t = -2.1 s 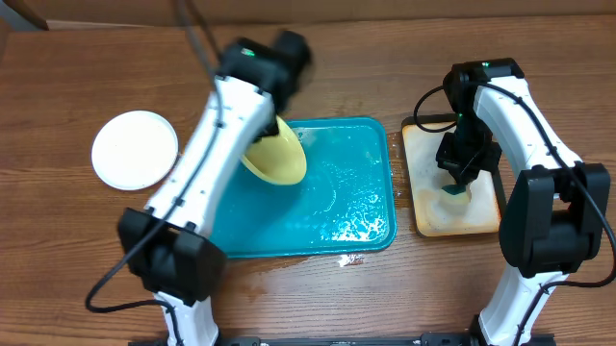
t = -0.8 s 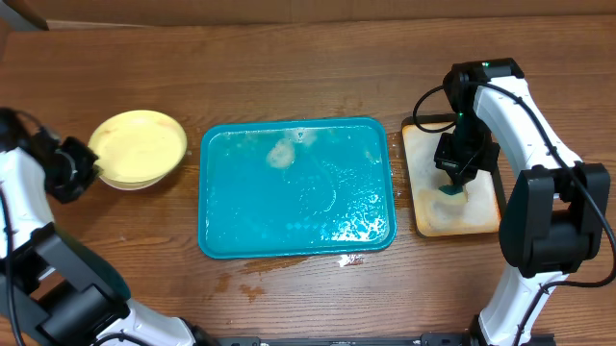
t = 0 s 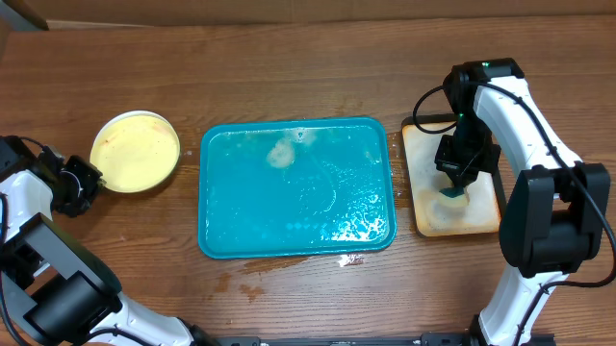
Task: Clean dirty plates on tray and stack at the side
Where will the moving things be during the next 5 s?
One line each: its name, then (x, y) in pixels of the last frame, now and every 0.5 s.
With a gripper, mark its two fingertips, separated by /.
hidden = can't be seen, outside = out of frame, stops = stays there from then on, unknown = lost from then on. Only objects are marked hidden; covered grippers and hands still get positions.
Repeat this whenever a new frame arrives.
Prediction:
green and yellow sponge: (453, 193) (452, 200) (460, 206) (466, 207) stops
robot's left gripper: (99, 183)/(100, 182) (79, 194)/(103, 162) (120, 174)/(148, 143) (164, 120)/(208, 103) (148, 152)/(198, 133) (147, 158)/(198, 139) stops
robot's right gripper: (460, 188)/(461, 188) (459, 189)/(463, 190) (450, 182)/(467, 186) (442, 151)/(474, 157) (436, 94)/(470, 101) (441, 59)/(497, 66) (461, 57)/(523, 64) (461, 57)/(523, 64) (461, 57)/(523, 64) (449, 61)/(508, 68) (445, 53)/(503, 59)

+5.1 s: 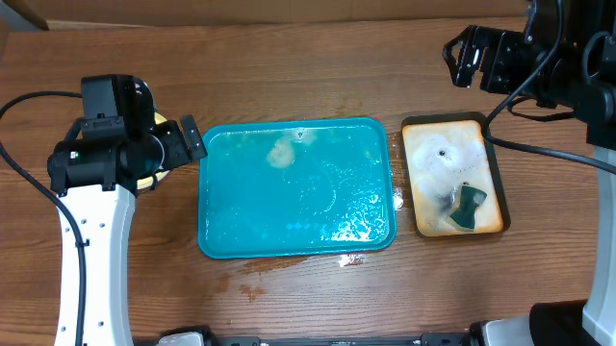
robot's right gripper: (445, 53)/(503, 59) (487, 43)/(557, 46) outside (549, 198)/outside (464, 196)/(520, 184) (444, 196)/(495, 182) (454, 189)/(505, 183) (450, 195)/(498, 193) stops

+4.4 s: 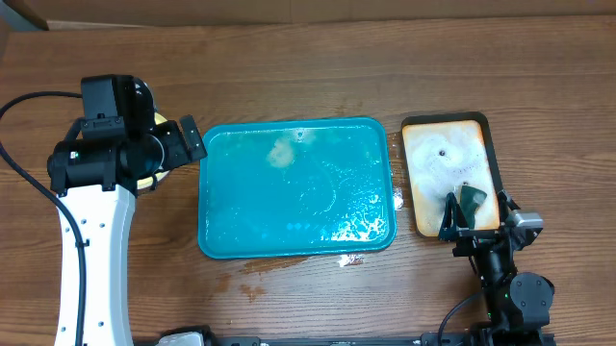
robot's left gripper: (147, 158)/(197, 139) (146, 158)/(197, 139) (132, 85)/(200, 83) (93, 112)/(180, 117) (154, 179)/(217, 183) (174, 196)/(230, 201) (177, 202)/(229, 204) (174, 206)/(225, 206) stops

